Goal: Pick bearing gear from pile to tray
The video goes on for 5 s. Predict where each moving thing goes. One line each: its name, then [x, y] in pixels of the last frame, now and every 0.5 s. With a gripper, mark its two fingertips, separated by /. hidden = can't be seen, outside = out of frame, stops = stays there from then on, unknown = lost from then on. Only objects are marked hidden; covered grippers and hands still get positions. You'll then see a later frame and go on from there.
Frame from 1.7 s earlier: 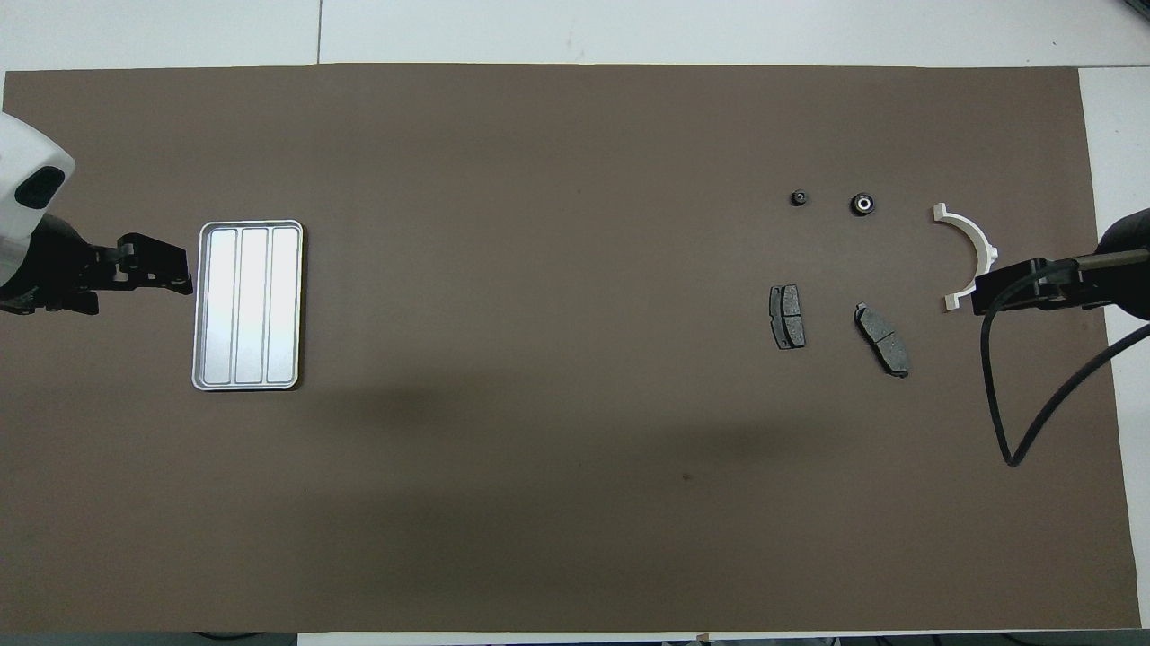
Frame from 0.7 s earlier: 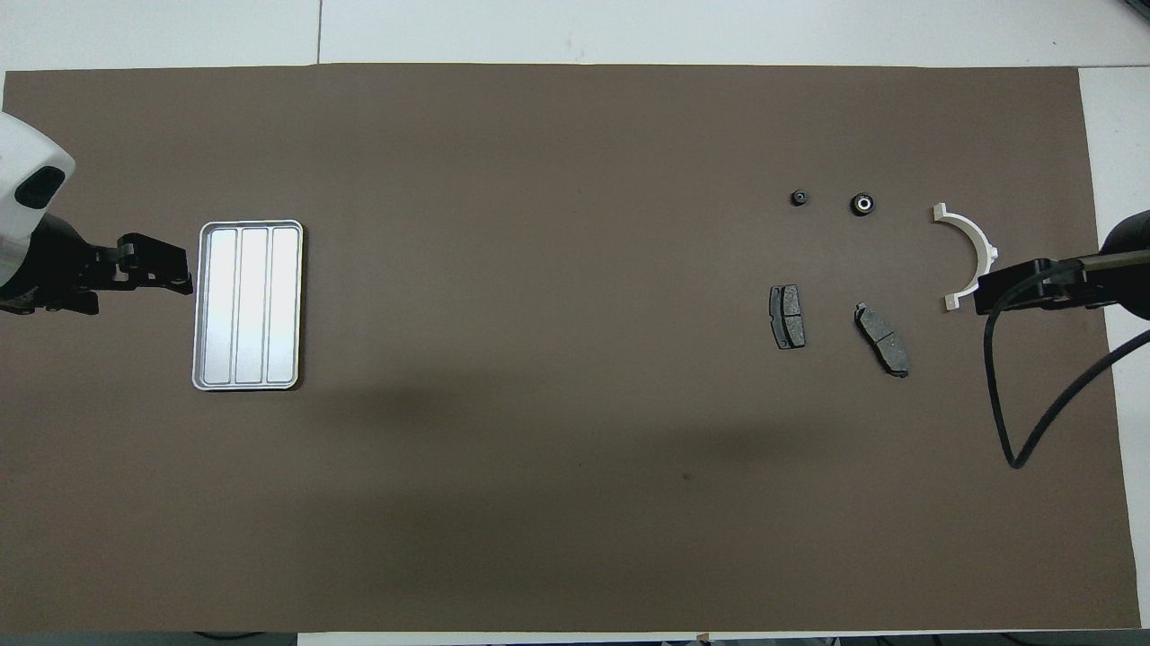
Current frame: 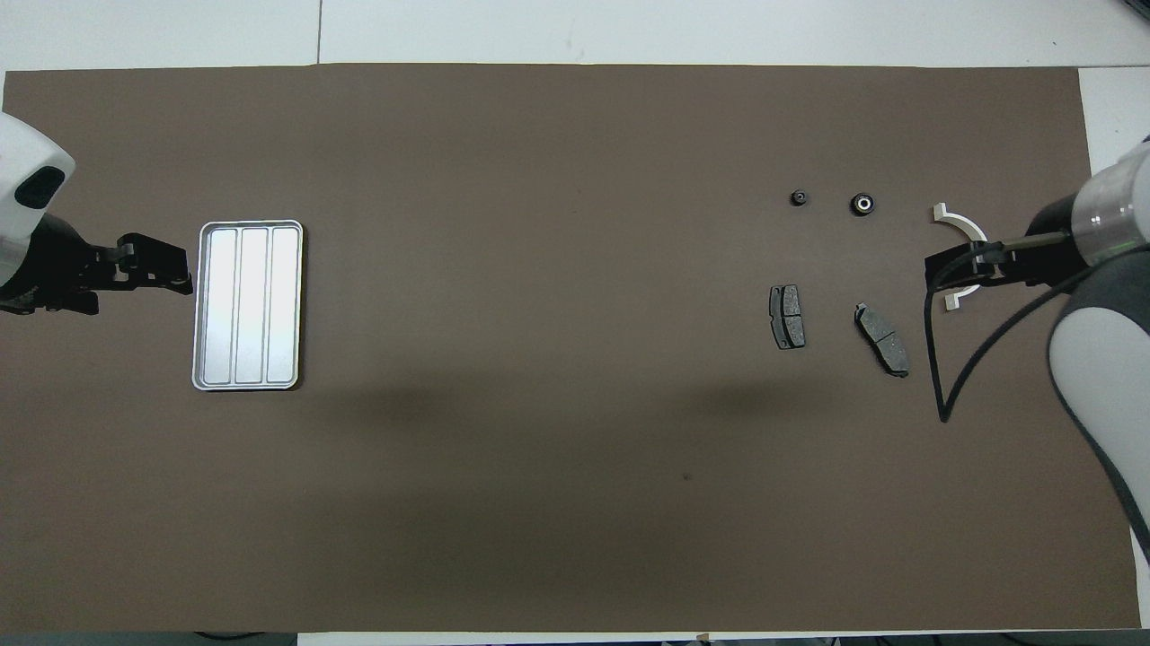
robot's right gripper: [1022, 274]/[931, 280] [905, 234]/[834, 239] [856, 212]/[792, 214] [828, 201]/[769, 201] [823, 194]/[771, 194] [818, 198]/[774, 198] [803, 197]/[785, 197] [802, 198]/[787, 197] [835, 204]/[817, 205] [678, 284]/[656, 278] [518, 321]/[500, 311]

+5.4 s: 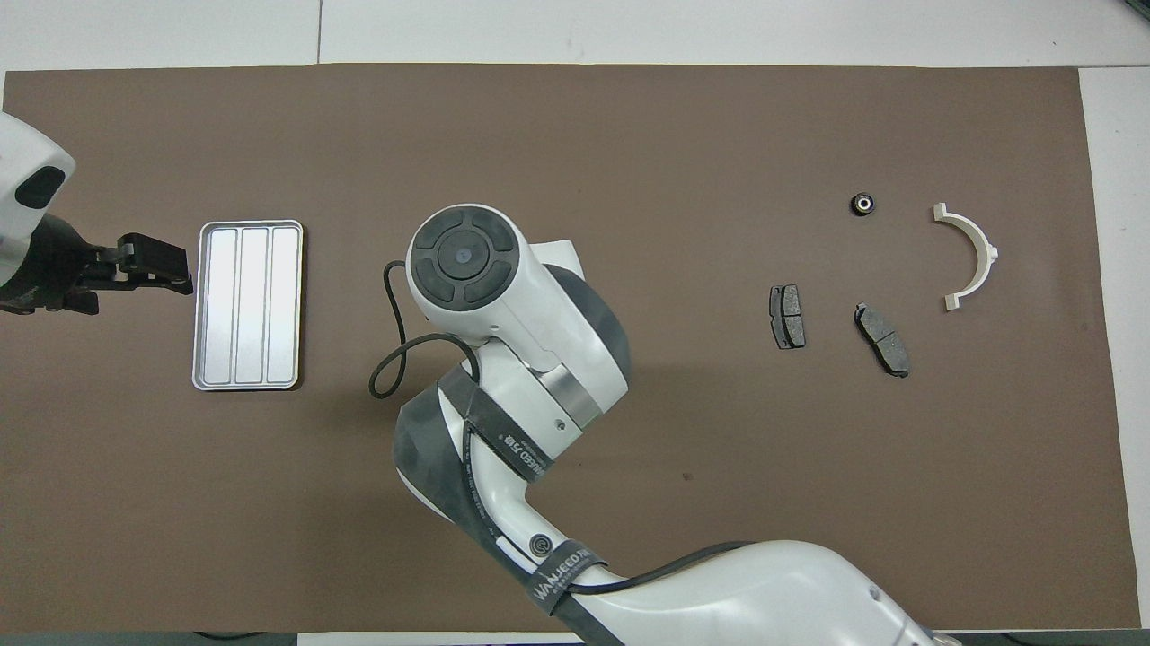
robot's right gripper: [499, 326]/[485, 318] [493, 315]/[479, 307] [501, 323]/[481, 311] [571, 291]/[509, 259] [787, 188]/[710, 190] [897, 159]/[830, 177] [900, 179]/[838, 193] [892, 186]/[833, 198] [887, 200]/[830, 212] [886, 202]/[838, 213] [873, 205]/[851, 210]

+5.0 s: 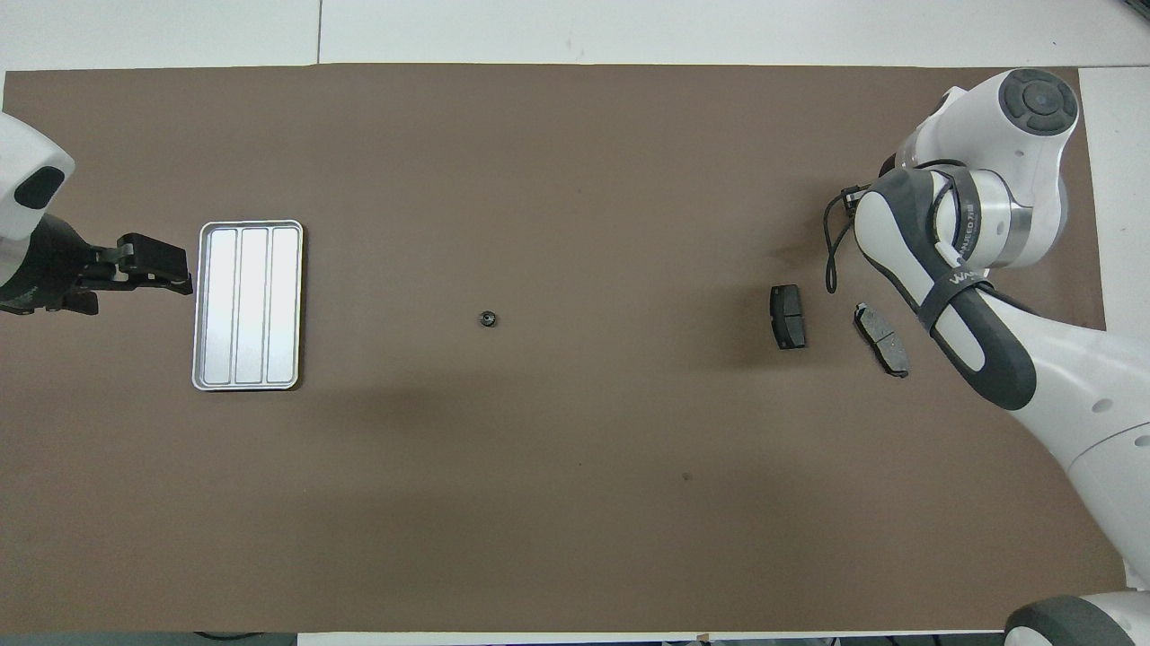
robot's right gripper: [873, 205]/[852, 209] [883, 205]/[861, 209] [892, 211]/[869, 216] [964, 215]/[937, 222] [990, 221]/[961, 229] [991, 222]/[961, 229] [994, 222]/[964, 229] [997, 222]/[967, 230] [1029, 217]/[998, 224] stops

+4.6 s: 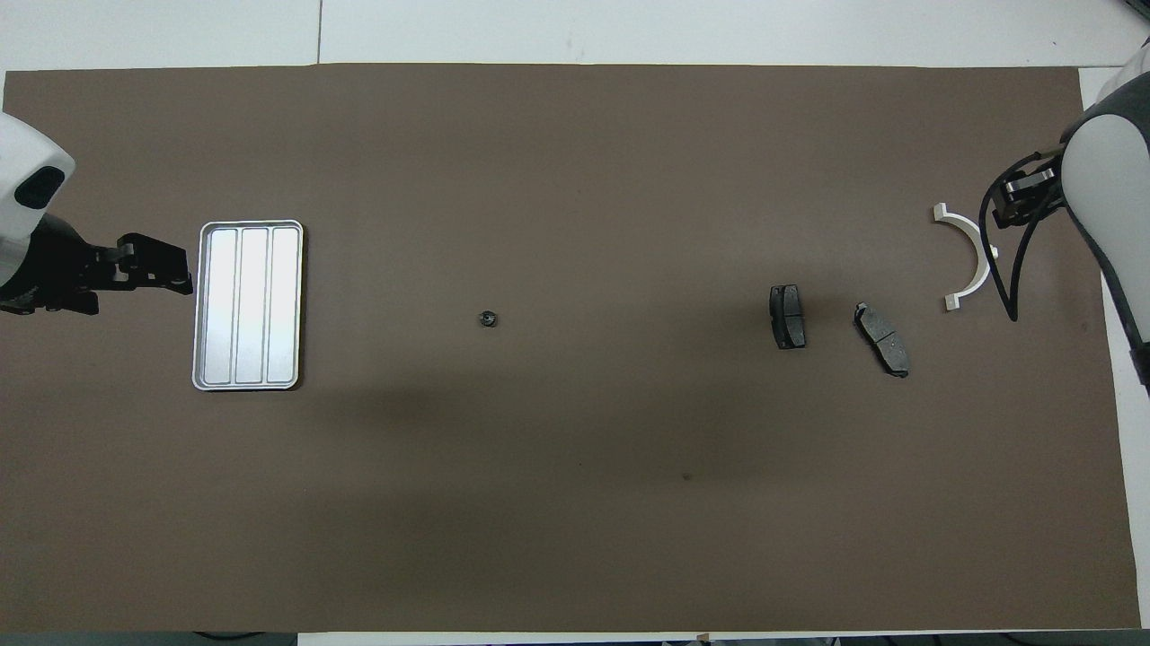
small black bearing gear: [487, 319] [487, 319] [487, 319] [487, 319] [487, 319] [487, 319] hidden hidden [318, 282] [279, 274] [252, 273]
robot's left gripper: [181, 282]/[91, 302] [181, 282]/[91, 302] [196, 281]/[106, 301] [367, 272]/[295, 310] [497, 282]/[444, 316] [509, 285]/[457, 318] [512, 294]/[467, 324] [495, 311]/[482, 320] [401, 292]/[387, 300] [243, 269]/[228, 276] [255, 270]/[240, 277]
robot's right gripper: [1033, 211]/[1002, 219] [1033, 211]/[1002, 218] [1027, 210]/[995, 217] [1027, 210]/[996, 218] [1027, 211]/[996, 218] [1028, 211]/[996, 218] [1028, 211]/[996, 219] [1028, 210]/[997, 217] [1029, 210]/[998, 217] [1005, 210]/[974, 217] [747, 261]/[716, 256]

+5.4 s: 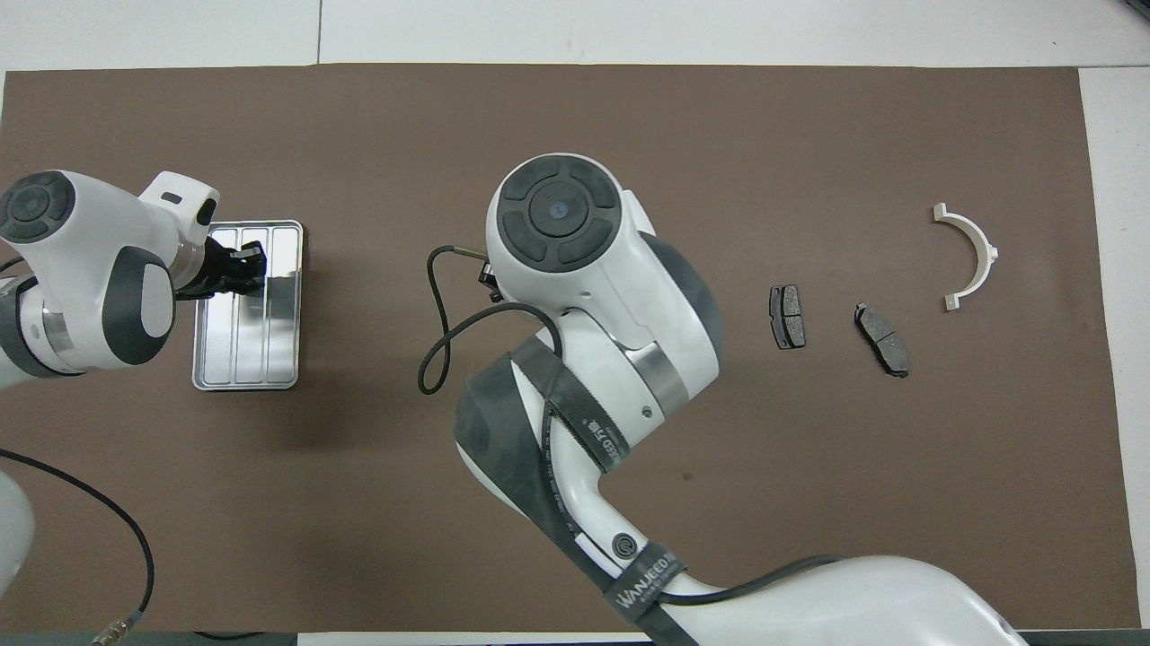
larger black bearing gear: hidden hidden hidden hidden [514, 323] [514, 323] [514, 323] [514, 323] [498, 325] [368, 319] [251, 333]
robot's left gripper: [255, 278]/[240, 284] [266, 270]/[234, 284] [282, 259]/[224, 286] [348, 260]/[289, 289] [410, 253]/[358, 293] [521, 282]/[474, 323] [531, 292]/[490, 328] [528, 300]/[497, 327] [488, 310]/[470, 324] [292, 301]/[269, 312] [239, 323]/[217, 332]
robot's right gripper: [563, 307]/[536, 297] [517, 325]/[496, 317] [524, 326]/[503, 318] [531, 327]/[500, 315] [603, 259]/[541, 235] [738, 214]/[668, 205] [867, 191]/[792, 186] [956, 196]/[874, 195] [1055, 224]/[960, 226] [1091, 266]/[991, 267] [1097, 264]/[998, 263]

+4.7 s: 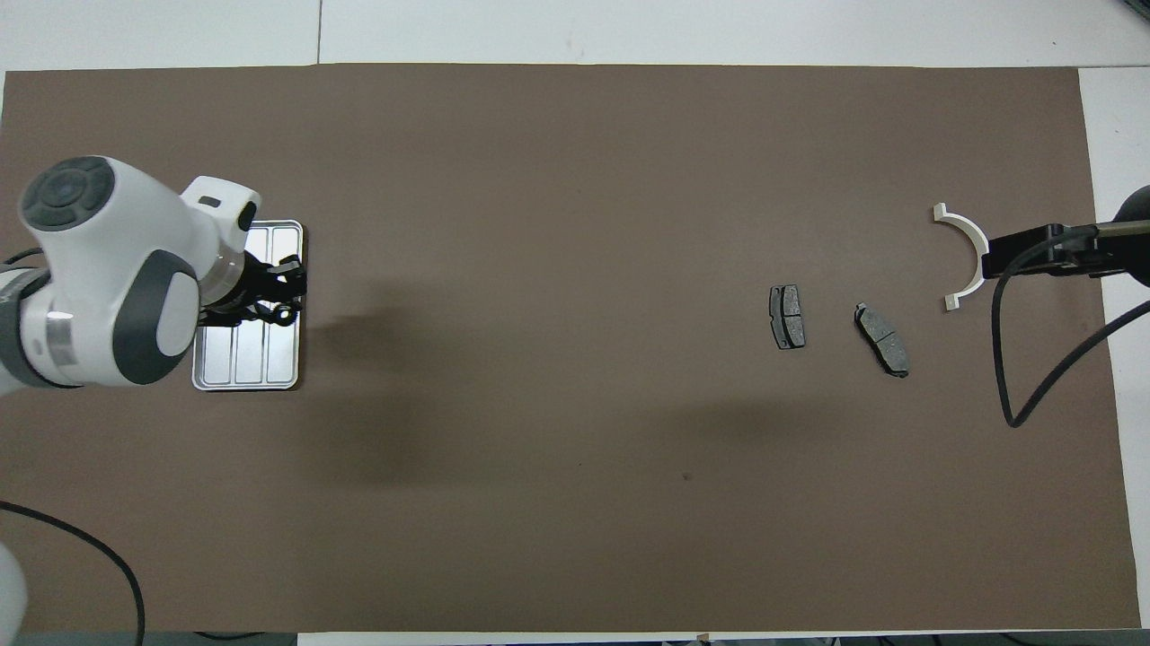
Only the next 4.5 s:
larger black bearing gear: [282, 314] [242, 340] [248, 347] stops
robot's left gripper: [237, 311]/[213, 321] [252, 329]/[230, 339] [253, 333]/[231, 343] [257, 335]/[236, 345] [243, 308]/[180, 335] [128, 285]/[40, 318] [141, 286]/[53, 313] [118, 292]/[26, 321] [110, 306]/[15, 336] [107, 309]/[11, 338]

